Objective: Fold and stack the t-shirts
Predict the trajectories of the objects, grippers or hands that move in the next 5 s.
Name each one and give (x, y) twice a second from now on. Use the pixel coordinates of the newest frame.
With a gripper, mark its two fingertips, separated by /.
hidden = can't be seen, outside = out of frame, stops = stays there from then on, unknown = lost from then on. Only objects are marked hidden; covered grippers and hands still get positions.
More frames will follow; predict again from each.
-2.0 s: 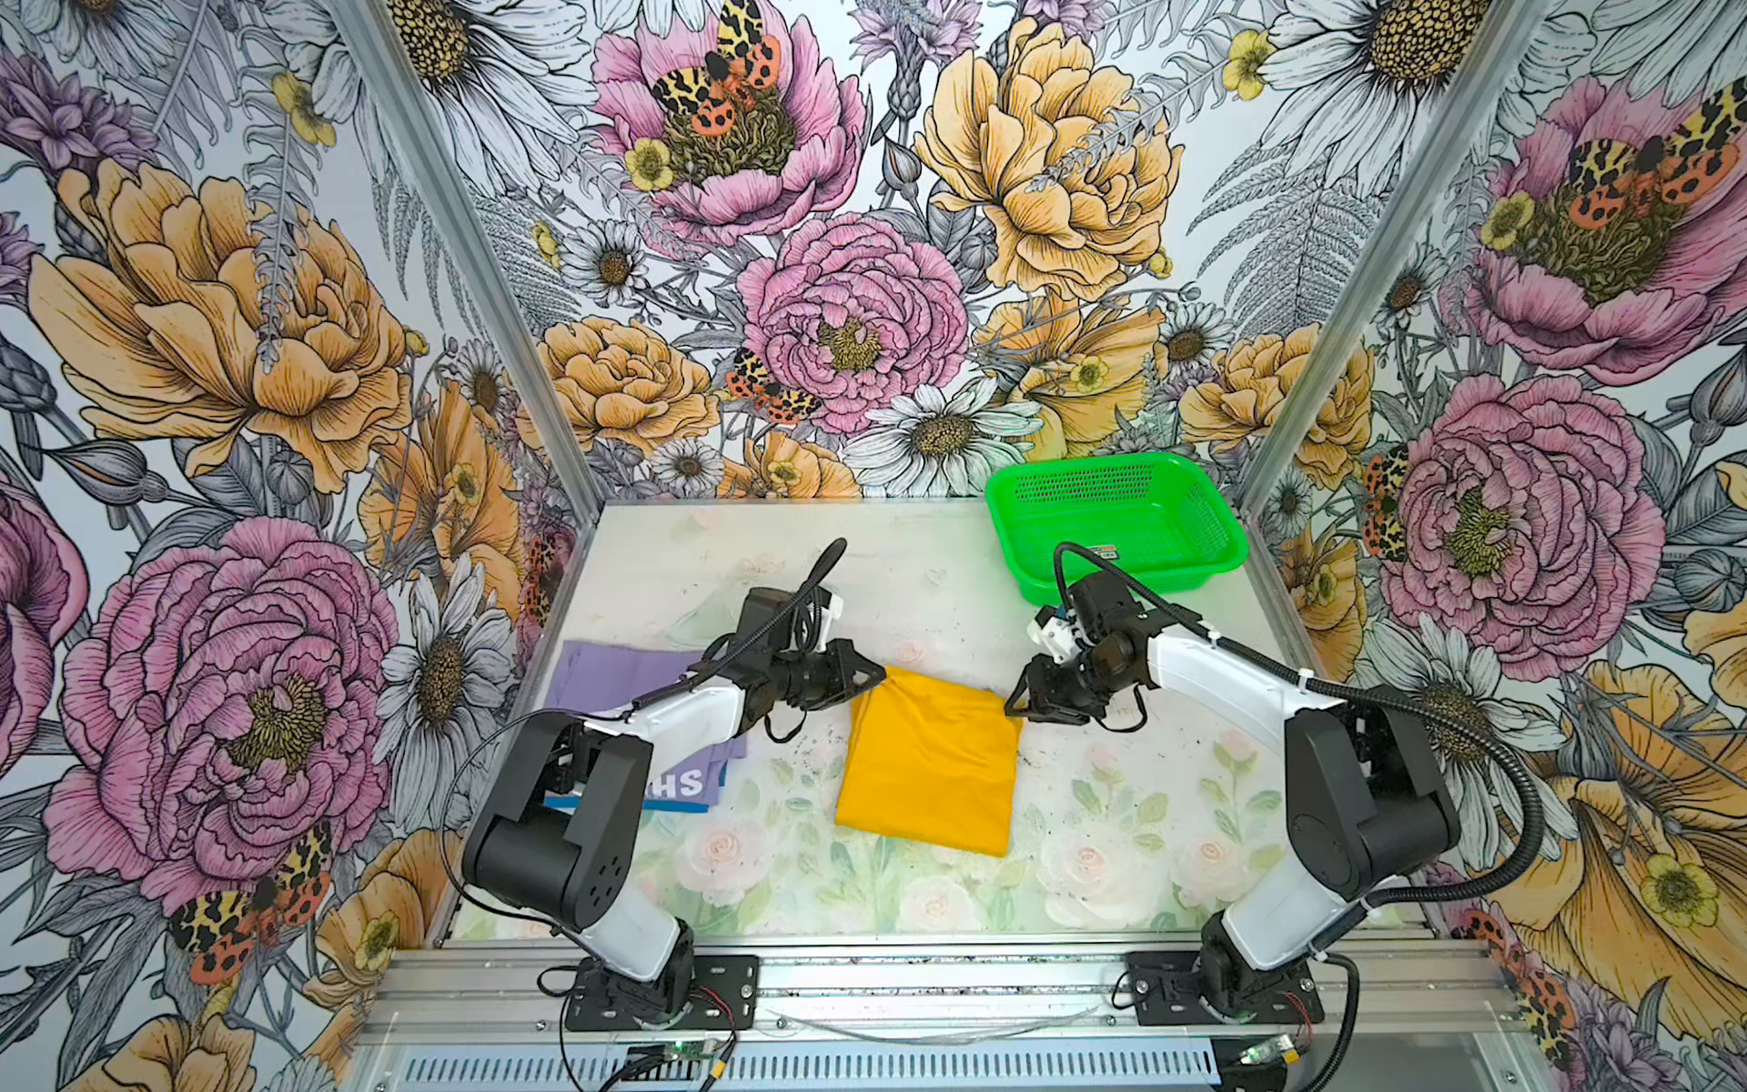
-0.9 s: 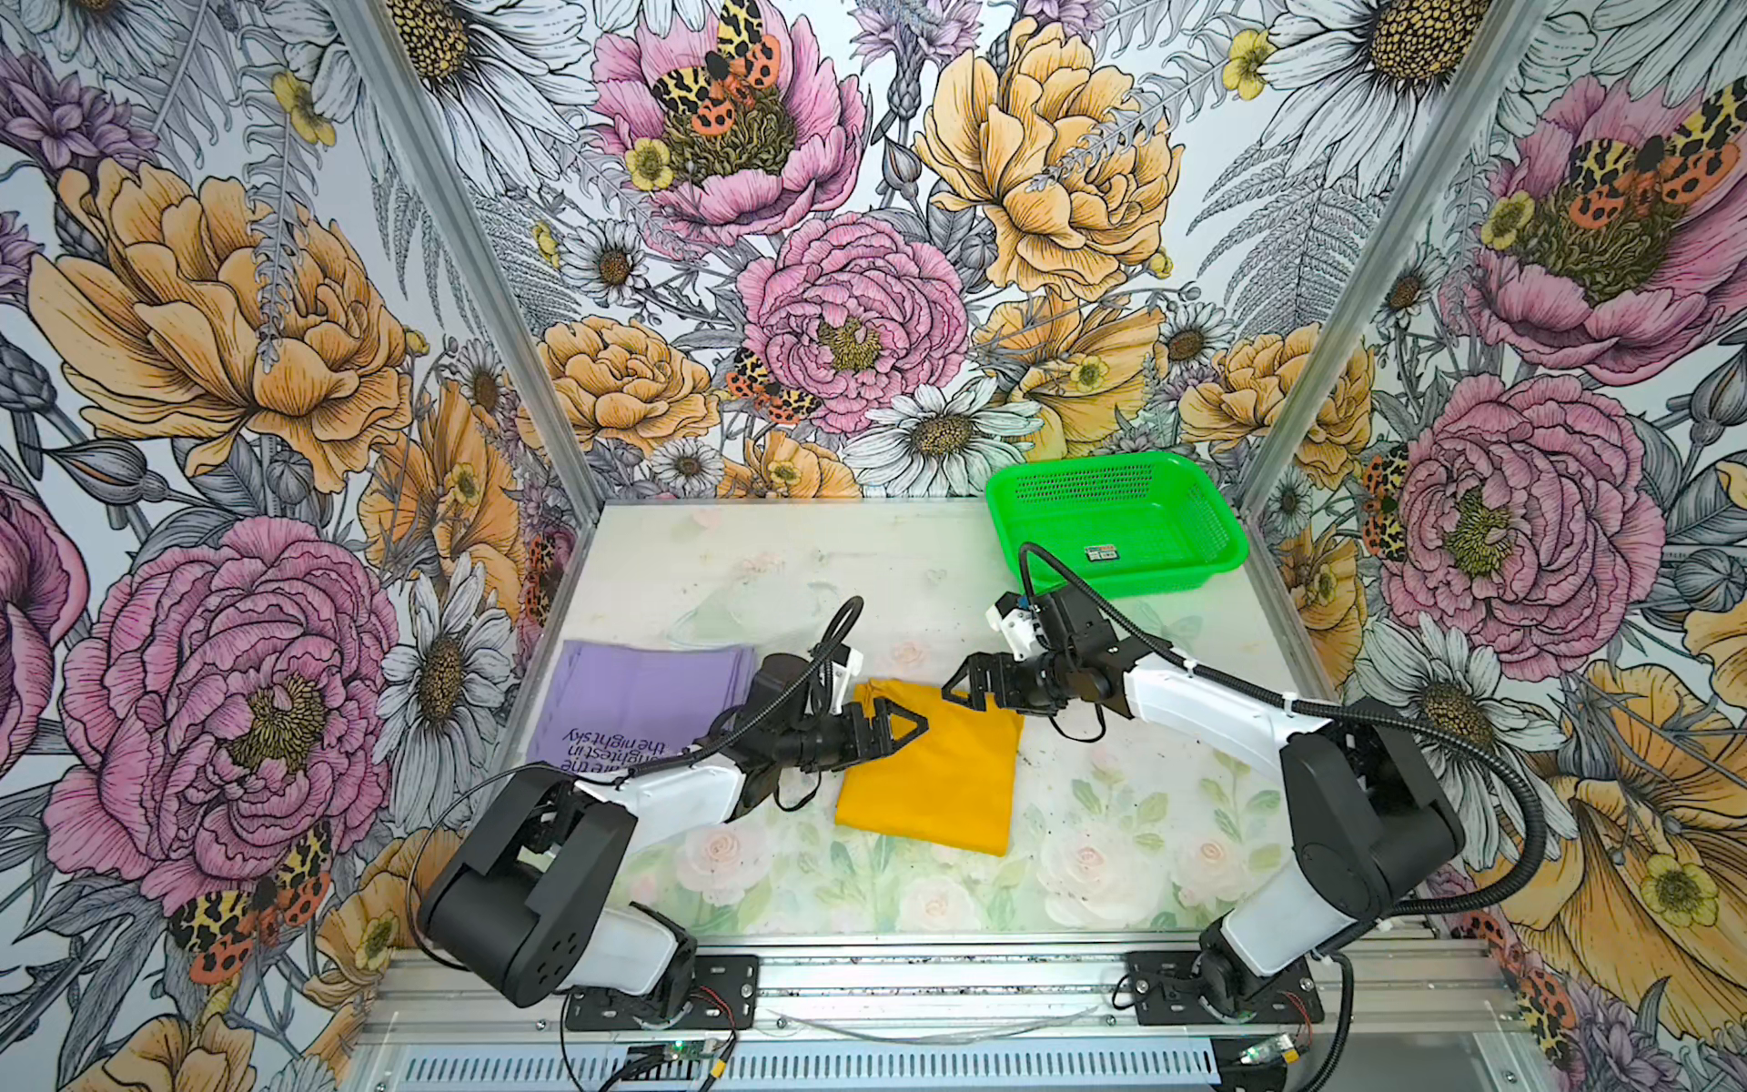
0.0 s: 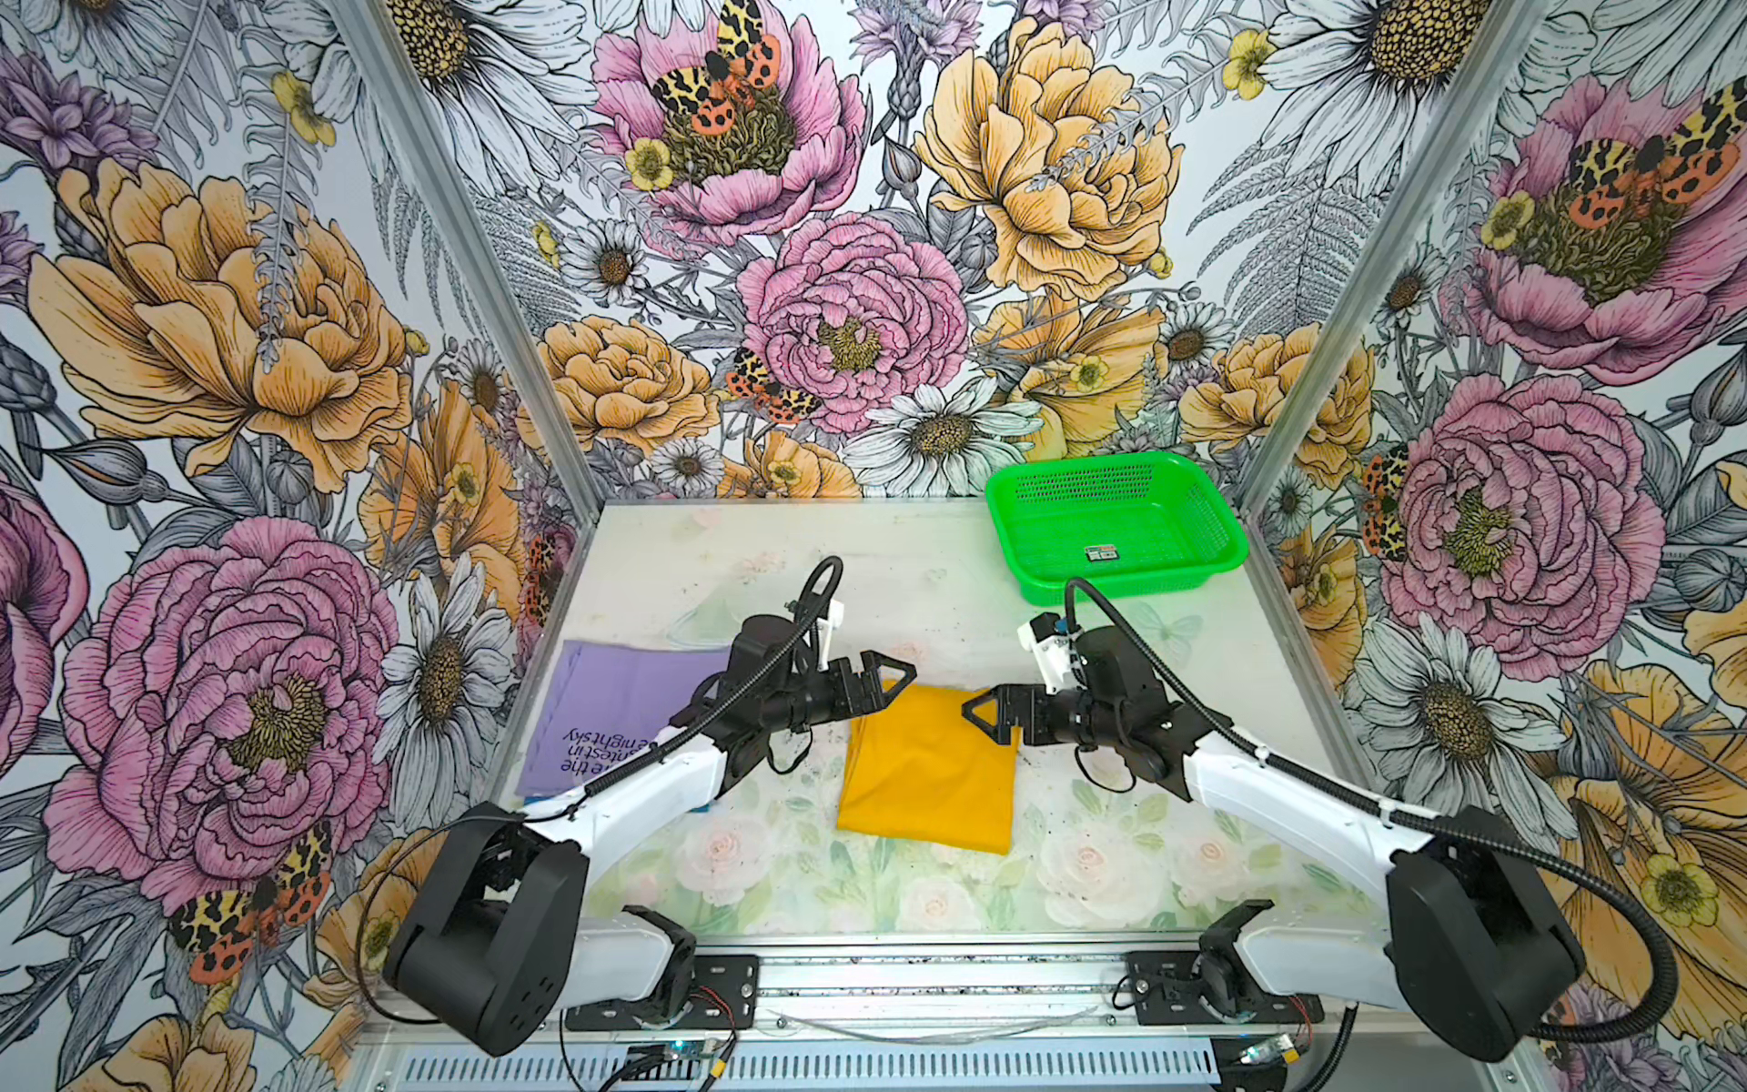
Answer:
robot's left gripper: (872, 687)/(915, 674) (914, 700)/(953, 684) (883, 682)/(923, 667) (819, 651)/(871, 638) (845, 681)/(902, 685) (843, 737)/(901, 740) (840, 765)/(899, 766) (828, 762)/(888, 761) (833, 735)/(881, 734) (848, 748)/(872, 746) (855, 741)/(866, 740)
robot's right gripper: (963, 710)/(1011, 709) (923, 819)/(967, 802) (910, 818)/(954, 800) (923, 825)/(972, 802) (947, 819)/(1003, 794) (958, 725)/(1023, 702) (974, 692)/(1037, 683) (976, 706)/(1040, 698) (988, 737)/(1053, 730) (969, 751)/(1034, 742) (969, 759)/(1034, 752)

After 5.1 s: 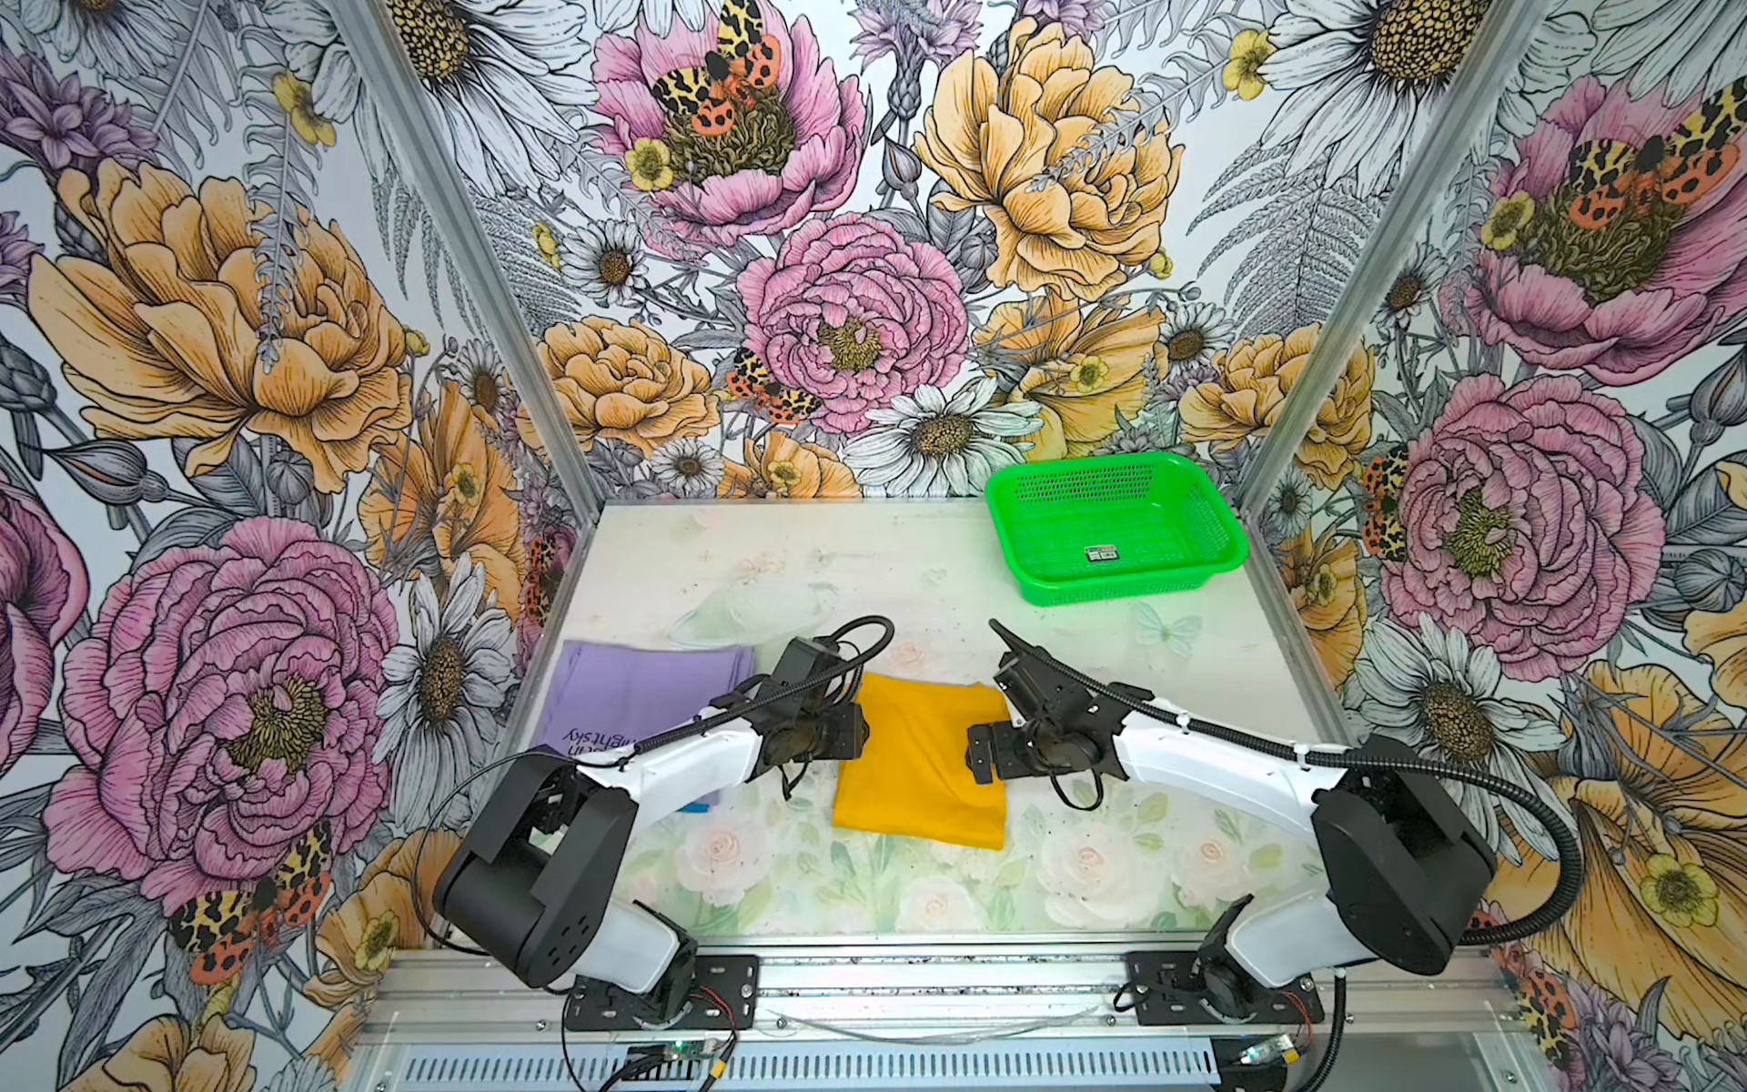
robot's left gripper: (841, 734)/(868, 733) (858, 717)/(919, 724) (869, 740)/(929, 743) (879, 740)/(939, 744) (904, 747)/(963, 754) (914, 754)/(954, 759) (929, 757)/(947, 759) (928, 757)/(945, 761) (926, 755)/(981, 772) (924, 758)/(979, 770) (936, 761)/(957, 766)
robot's right gripper: (971, 758)/(1037, 751) (1009, 763)/(1078, 751) (1013, 775)/(1080, 761) (1003, 770)/(1070, 756) (977, 762)/(1042, 748) (972, 754)/(1037, 742) (1000, 732)/(1064, 734) (998, 710)/(1060, 709) (981, 707)/(1043, 702) (972, 707)/(1033, 705) (997, 711)/(1057, 718)

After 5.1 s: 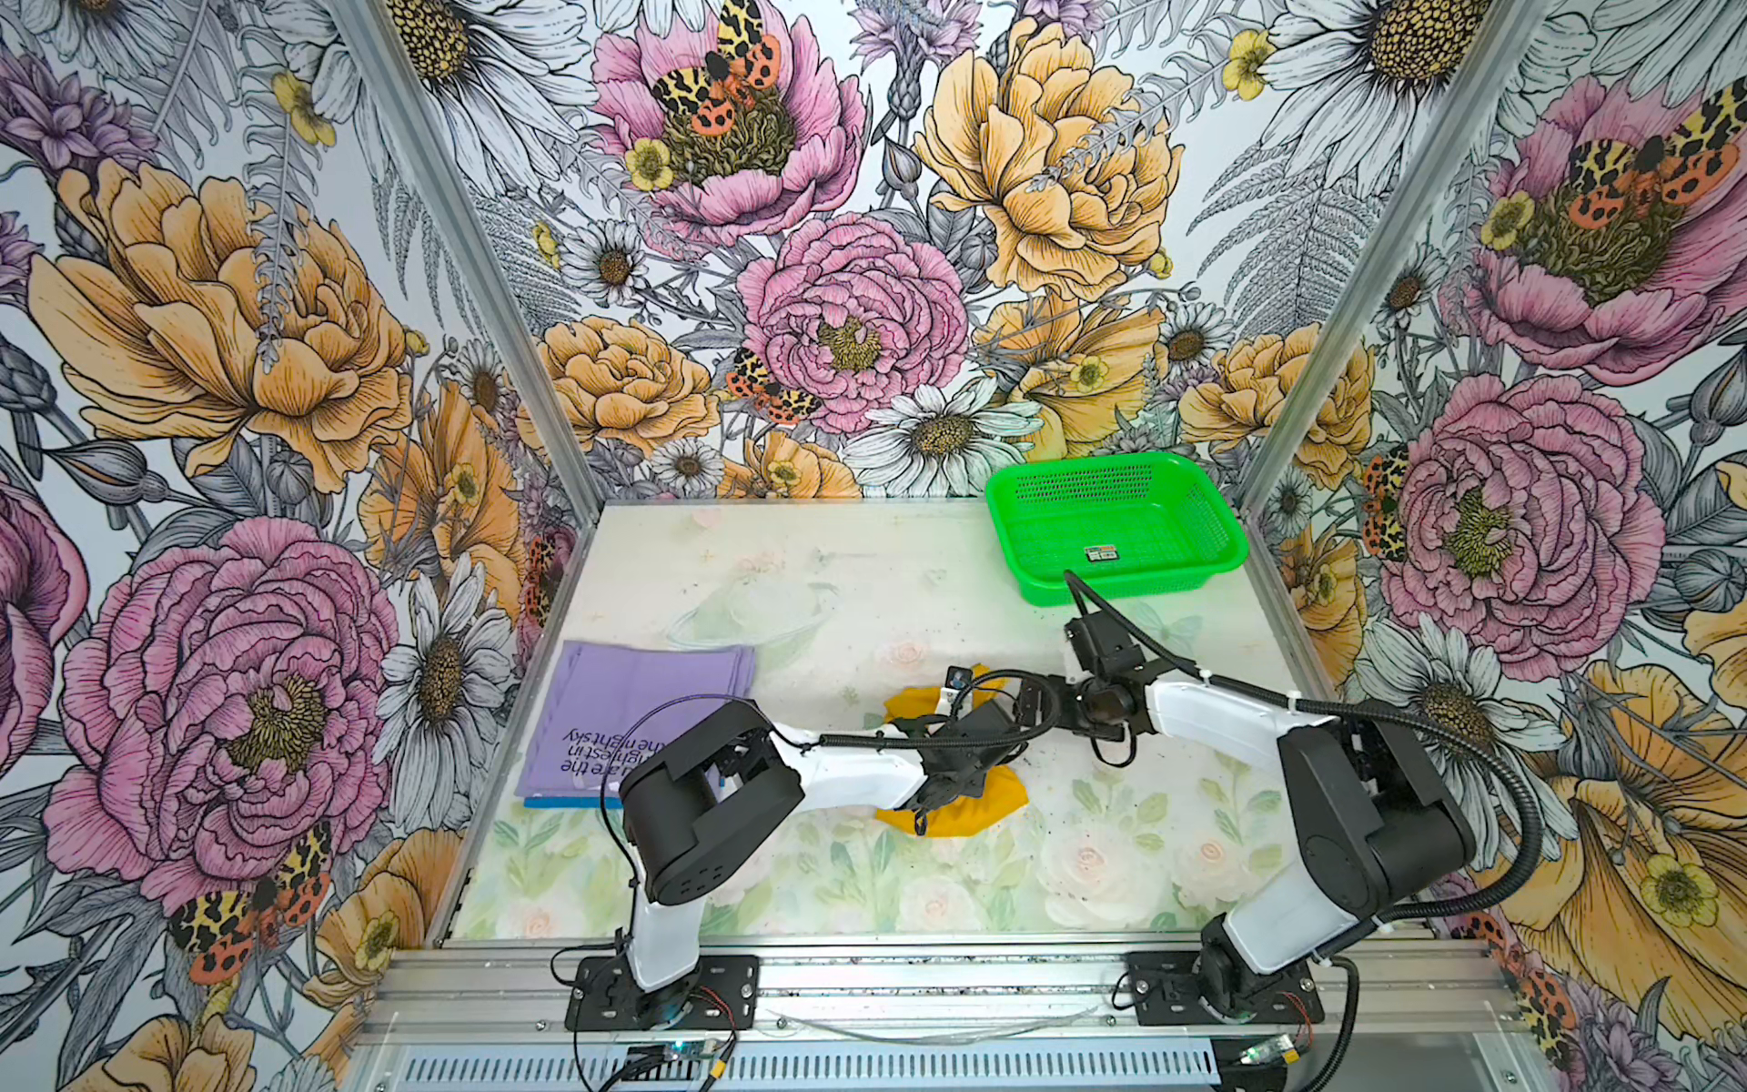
yellow t-shirt: (947, 759) (857, 764) (715, 702) (651, 684) (640, 695) (639, 702) stops
robot's left gripper: (936, 761)/(957, 766) (856, 748)/(874, 756) (709, 660)/(731, 662) (620, 672)/(642, 671) (623, 678)/(643, 683) (624, 680)/(647, 687) (557, 655)/(638, 663) (520, 714)/(597, 670) (523, 784)/(577, 727) (531, 805)/(556, 765) (545, 790)/(550, 779)
robot's right gripper: (1017, 709)/(1078, 720) (1076, 691)/(1138, 710) (1075, 685)/(1136, 700) (1067, 688)/(1125, 703) (1067, 689)/(1126, 704) (1068, 689)/(1126, 704) (1030, 704)/(1088, 707) (867, 725)/(918, 697) stops

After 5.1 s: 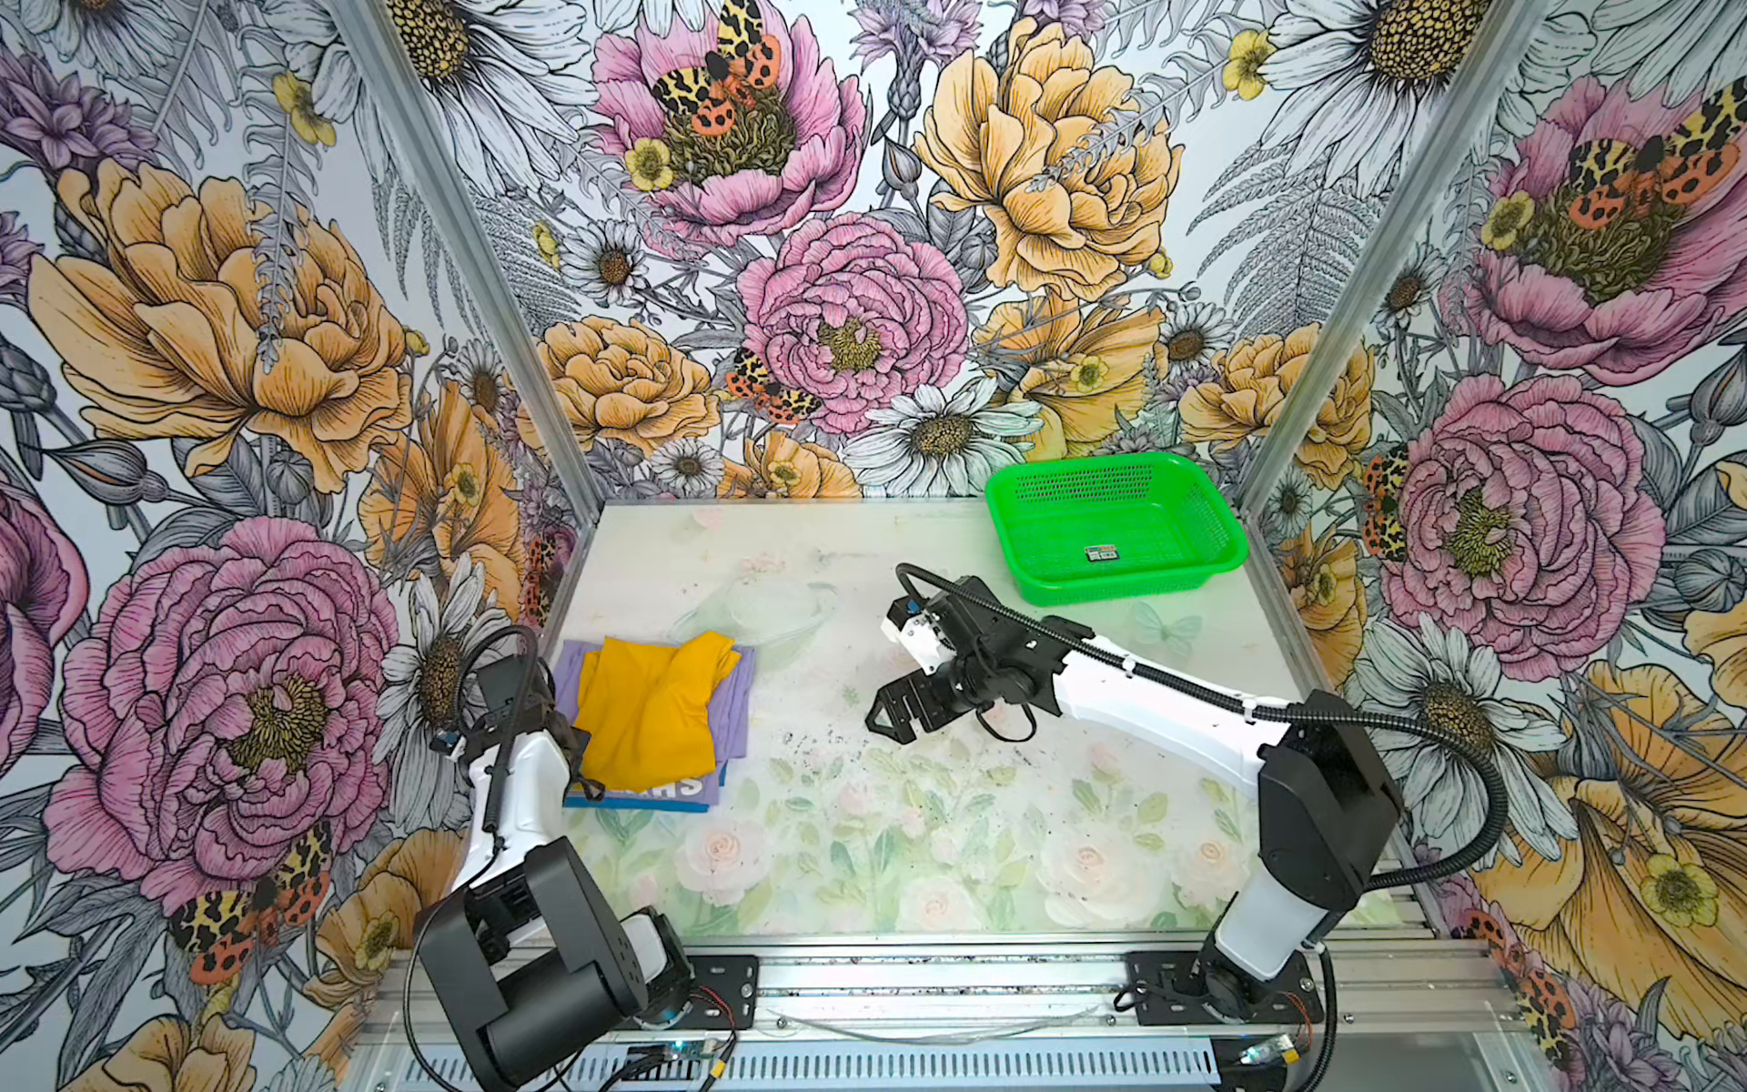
robot's left gripper: (543, 786)/(547, 777) (551, 808)/(563, 777) (555, 781)/(555, 780) (537, 773)/(537, 772) (525, 782)/(526, 781) (530, 787)/(530, 786) (527, 788)/(527, 787) (528, 787)/(529, 786) (531, 788)/(532, 787) (490, 747)/(515, 671) (550, 650)/(577, 619)
robot's right gripper: (870, 723)/(922, 696) (872, 727)/(924, 700) (873, 728)/(926, 701) (871, 731)/(923, 703) (759, 792)/(791, 759) (708, 795)/(732, 769) (680, 786)/(698, 769) (705, 782)/(706, 781) (711, 778)/(718, 772) (823, 717)/(869, 689) (866, 708)/(916, 675)

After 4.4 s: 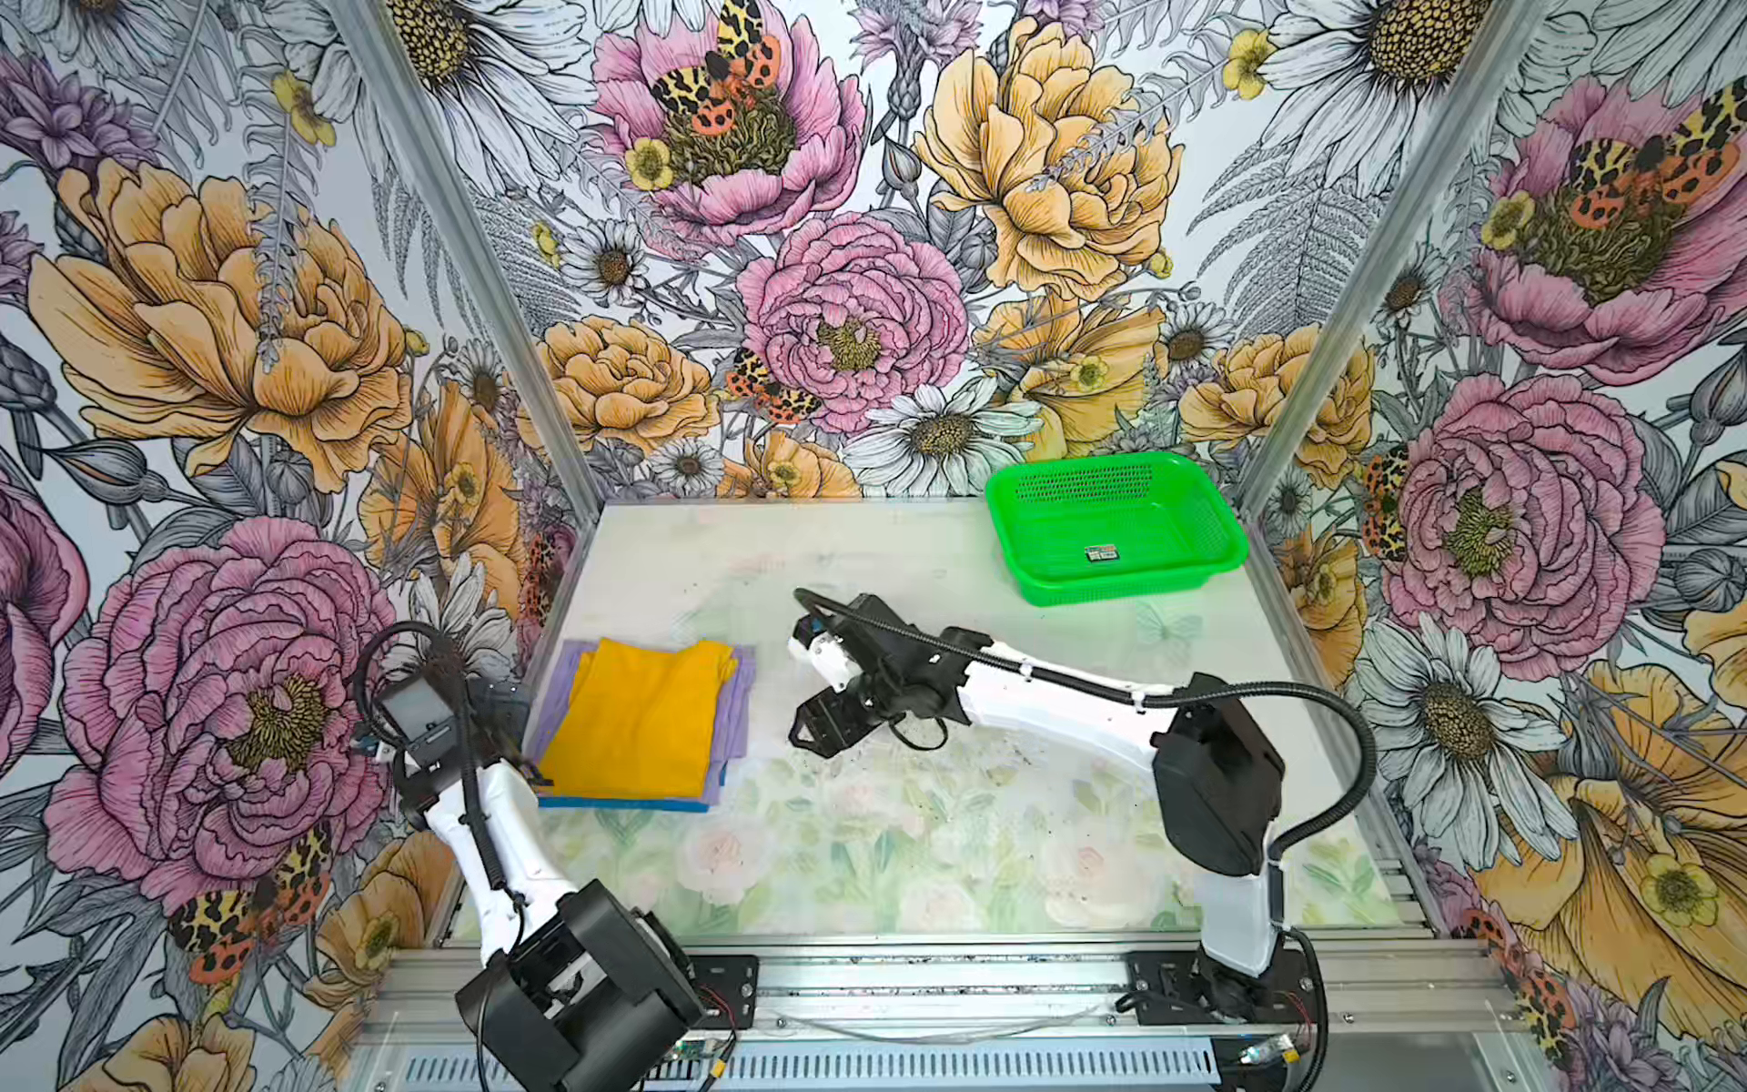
robot's left gripper: (486, 775)/(505, 696) (534, 657)/(566, 614) (583, 653)/(602, 634) (599, 646)/(616, 634) (592, 646)/(611, 636) (590, 638)/(591, 637) (564, 630)/(580, 619) (626, 626)/(680, 591) (711, 625)/(748, 590) (733, 615)/(766, 586) (746, 619)/(776, 591)
robot's right gripper: (794, 737)/(834, 710) (867, 708)/(919, 676) (863, 713)/(911, 679) (854, 715)/(899, 680) (861, 715)/(904, 684) (862, 716)/(904, 685) (860, 720)/(902, 689) (861, 728)/(903, 698) (884, 747)/(930, 716) (873, 777)/(917, 739) (869, 778)/(914, 740)

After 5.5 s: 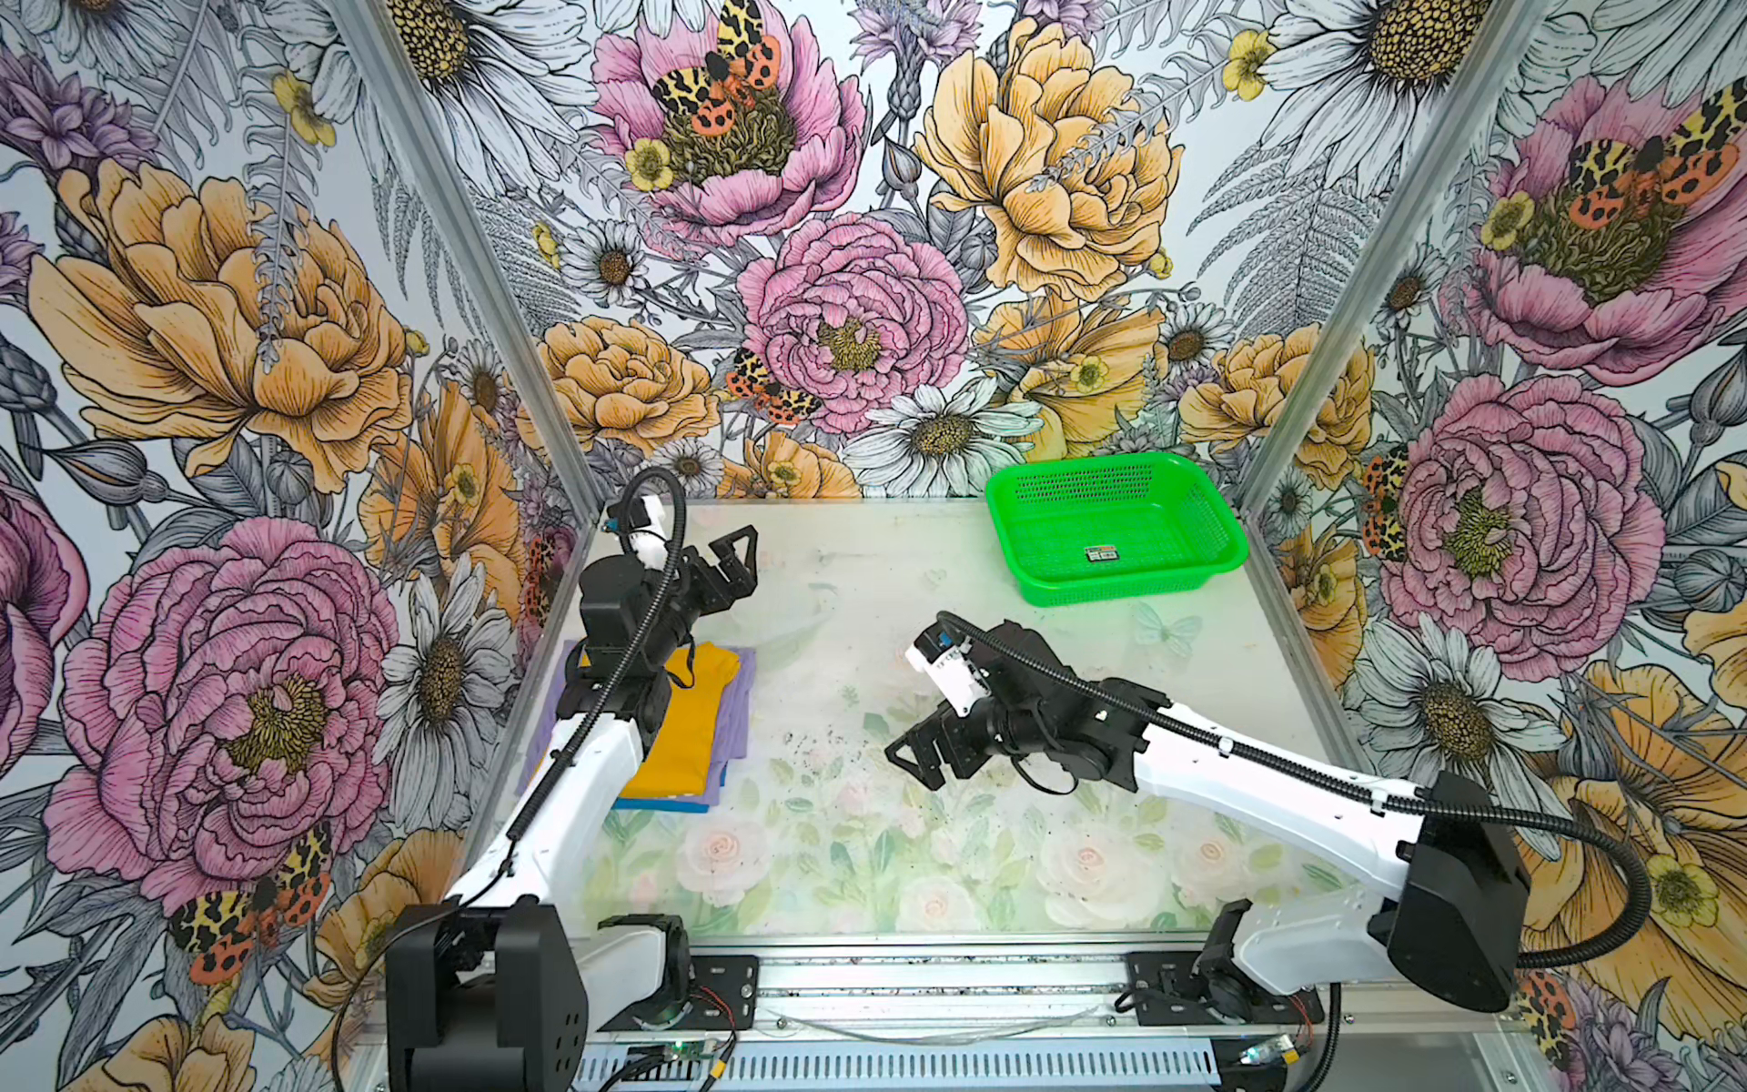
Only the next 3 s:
robot's left gripper: (698, 549)/(754, 532) (613, 688)/(688, 664) (610, 694)/(680, 668) (590, 658)/(657, 629) (591, 664)/(661, 637) (627, 670)/(692, 652) (642, 639)/(709, 627)
robot's right gripper: (890, 749)/(942, 709) (1061, 631)/(1137, 610) (1111, 644)/(1185, 639) (1096, 641)/(1166, 634) (1094, 639)/(1163, 631) (1099, 638)/(1168, 632) (1128, 630)/(1197, 631)

